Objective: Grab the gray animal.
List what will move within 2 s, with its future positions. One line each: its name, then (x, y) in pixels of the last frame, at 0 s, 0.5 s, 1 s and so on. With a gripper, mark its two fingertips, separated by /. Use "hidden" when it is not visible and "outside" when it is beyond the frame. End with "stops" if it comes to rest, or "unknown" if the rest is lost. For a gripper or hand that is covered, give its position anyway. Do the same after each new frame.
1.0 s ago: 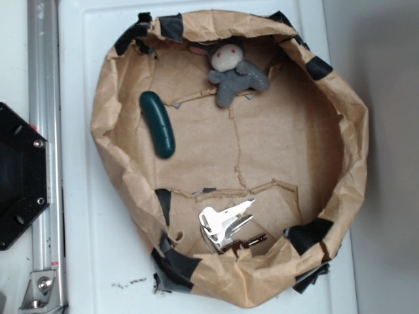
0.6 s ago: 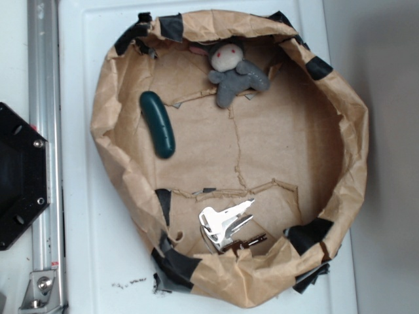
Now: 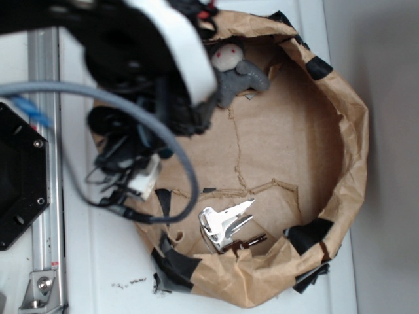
brown paper bag with black tape: (230, 157) (230, 157) (230, 157) (225, 152) (221, 147)
black robot gripper: (148, 169)/(204, 88) (191, 131)/(251, 69) (204, 115)/(261, 65) (200, 98)/(259, 51) (203, 86)/(261, 42)

